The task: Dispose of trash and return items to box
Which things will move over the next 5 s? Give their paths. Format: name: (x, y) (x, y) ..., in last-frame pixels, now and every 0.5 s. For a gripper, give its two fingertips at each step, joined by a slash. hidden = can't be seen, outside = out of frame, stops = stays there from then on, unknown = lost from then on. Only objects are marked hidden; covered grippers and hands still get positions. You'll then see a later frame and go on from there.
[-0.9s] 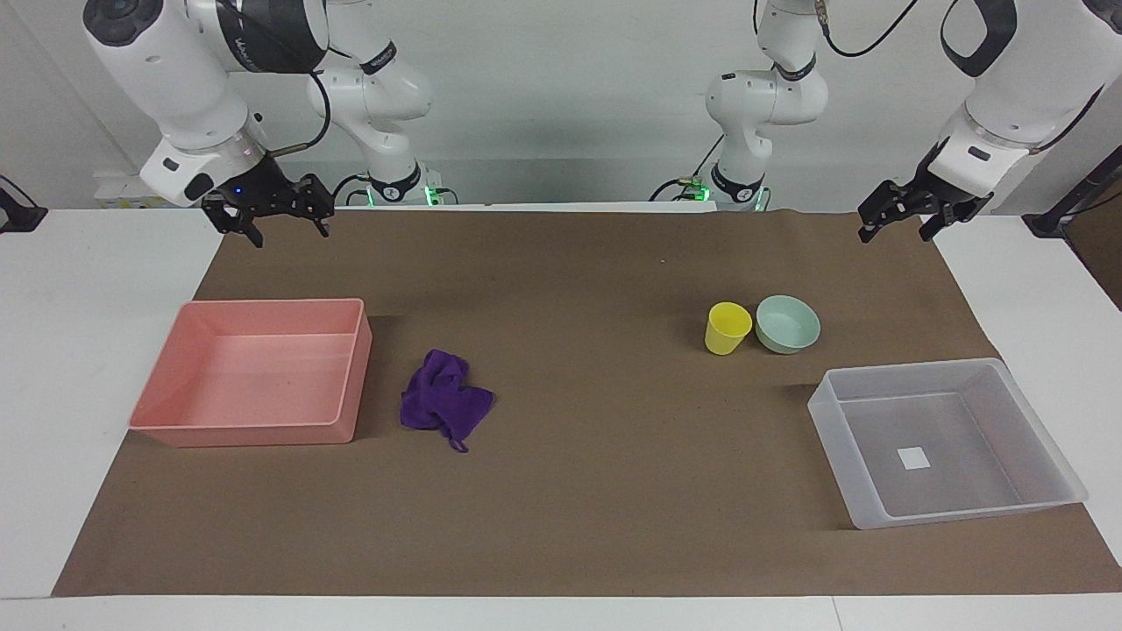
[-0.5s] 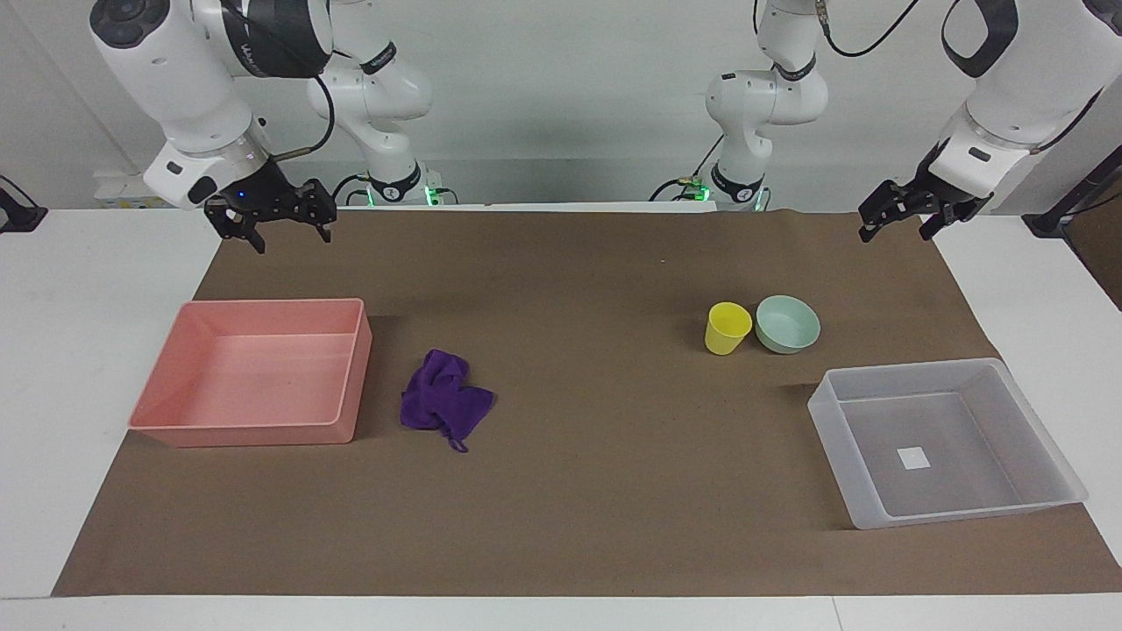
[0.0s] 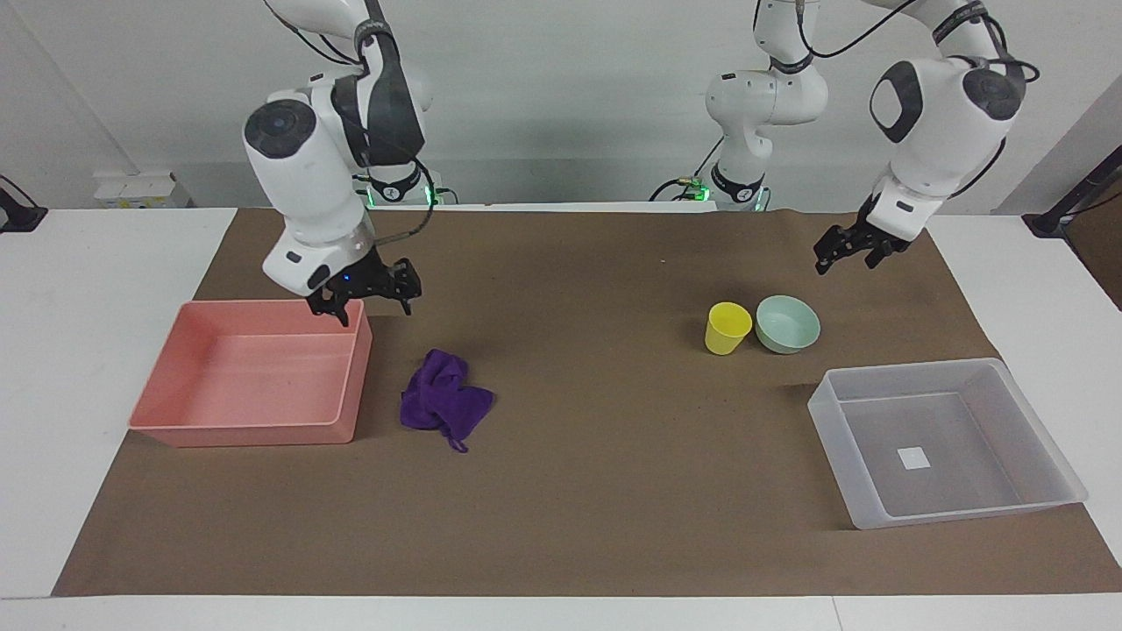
purple cloth: (445, 398) (445, 398) (445, 399) (442, 398) (398, 356) (302, 318) (281, 339) (291, 352) (296, 366) stops
mint green bowl: (787, 324) (787, 324) (781, 326) (806, 307) (893, 330) (938, 425) (908, 442) stops
robot's left gripper: (824, 270)/(870, 263) (792, 315)/(826, 305) (797, 327)/(800, 326) (822, 310)/(823, 310) (910, 319)/(912, 318) (952, 413)/(953, 412) (923, 429)/(932, 421) (936, 417)/(967, 394) (783, 300)/(829, 286) (731, 309)/(770, 298) (737, 320)/(741, 319)
robot's right gripper: (347, 321)/(404, 310) (394, 394)/(445, 382) (422, 411)/(443, 407) (429, 408)/(434, 407) (380, 363)/(386, 363) (275, 322)/(281, 322) (259, 342)/(265, 342) (268, 354)/(278, 353) (250, 336)/(301, 329) (261, 287)/(319, 278) (265, 241)/(324, 233)

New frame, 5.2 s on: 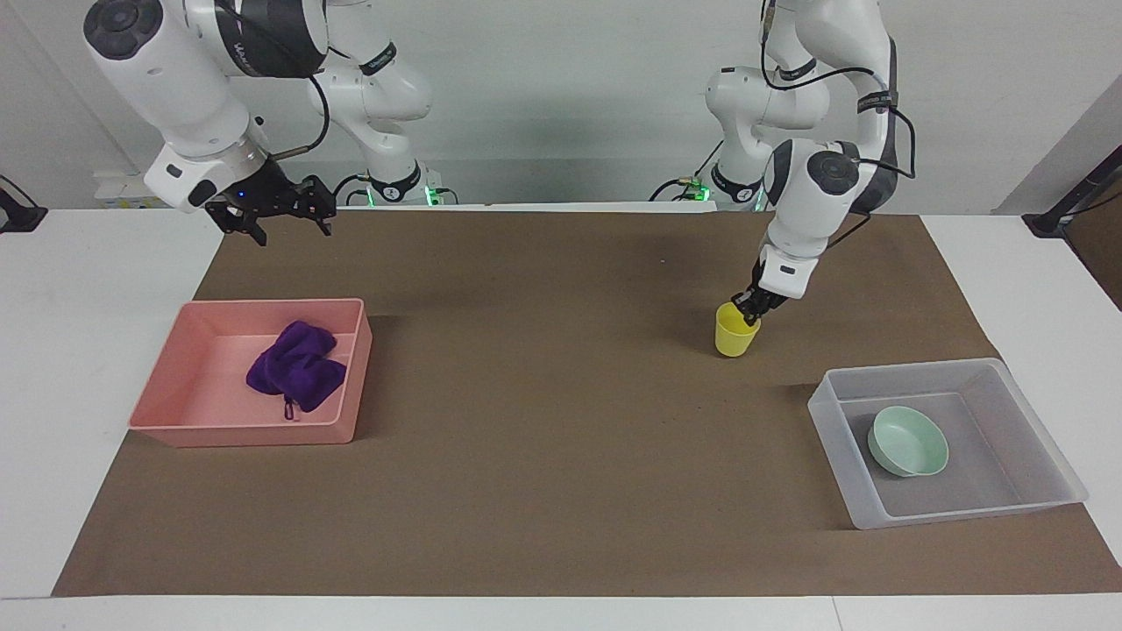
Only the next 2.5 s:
yellow cup: (736, 330) (817, 338) (893, 383) (909, 424) (910, 433) (910, 433)
robot's left gripper: (751, 324)/(752, 323) (838, 329)/(839, 329) (942, 364)/(943, 363) (923, 415)/(924, 414) (926, 422)/(948, 406) (917, 362)/(959, 343)

